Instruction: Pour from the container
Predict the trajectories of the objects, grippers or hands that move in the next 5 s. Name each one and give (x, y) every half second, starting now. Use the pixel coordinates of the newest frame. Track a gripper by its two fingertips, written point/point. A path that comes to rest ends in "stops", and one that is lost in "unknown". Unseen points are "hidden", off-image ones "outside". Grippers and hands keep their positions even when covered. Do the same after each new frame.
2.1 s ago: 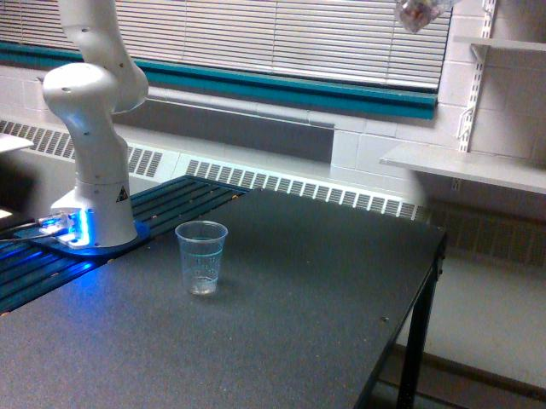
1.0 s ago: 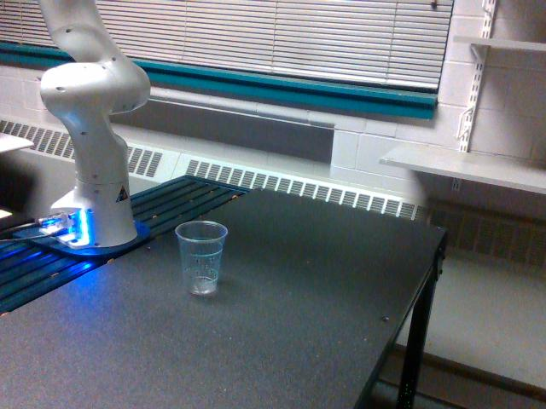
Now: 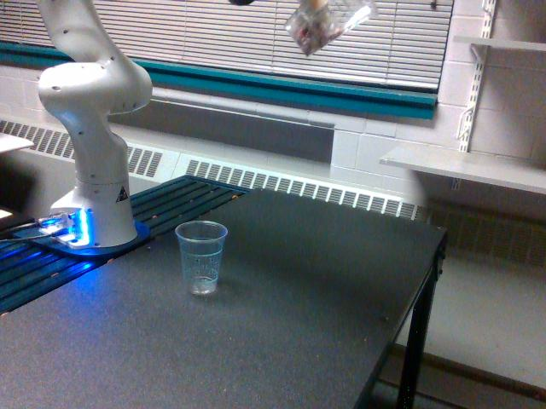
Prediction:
clear plastic cup: (329, 15) (295, 49) (266, 78) (241, 104) (229, 120) (225, 126) (218, 125) (212, 127) (203, 131) (190, 134) (178, 136)
pile of wrapped candies: (312, 36) (277, 70) (247, 98) (220, 122) (210, 135) (207, 138) (200, 136) (194, 136) (185, 139) (171, 140) (160, 141)
single wrapped peppermint candy: (316, 35) (282, 70) (252, 99) (226, 123) (217, 136) (213, 140) (208, 139) (202, 139) (193, 142) (180, 144) (168, 145)
gripper: (327, 24)/(328, 26) (295, 61)/(296, 63) (265, 91)/(267, 93) (237, 117)/(239, 119) (227, 131)/(228, 132) (227, 136)/(229, 137) (215, 134)/(217, 135) (213, 132)/(215, 133) (201, 138)/(203, 140) (184, 137)/(186, 138) (176, 140)/(178, 142)

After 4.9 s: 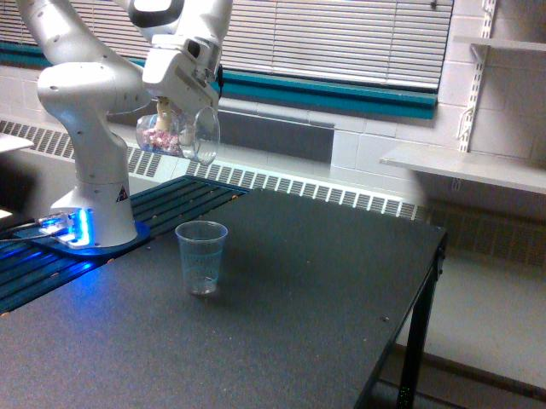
clear plastic cup: (179, 135) (175, 140) (171, 146) (170, 148) (166, 152) (168, 153) (168, 156) stops
clear cup with blue markings: (201, 256) (201, 256) (201, 256) (201, 256) (201, 256) (201, 256) (201, 256) (201, 256) (201, 256) (204, 257) (219, 262)
pile of wrapped candies: (160, 141) (156, 143) (152, 148) (151, 150) (148, 153) (149, 155) (150, 159) (150, 163) (159, 170) (194, 202) (216, 262)
single wrapped peppermint candy: (169, 145) (165, 148) (160, 153) (160, 154) (156, 158) (158, 160) (159, 164) (159, 168) (170, 178) (220, 228) (279, 317)
gripper: (177, 140)/(180, 141) (173, 141)/(175, 143) (170, 148)/(172, 150) (169, 151)/(171, 152) (165, 154)/(167, 156) (166, 155)/(168, 156) (167, 159)/(169, 160) (167, 162)/(168, 164) stops

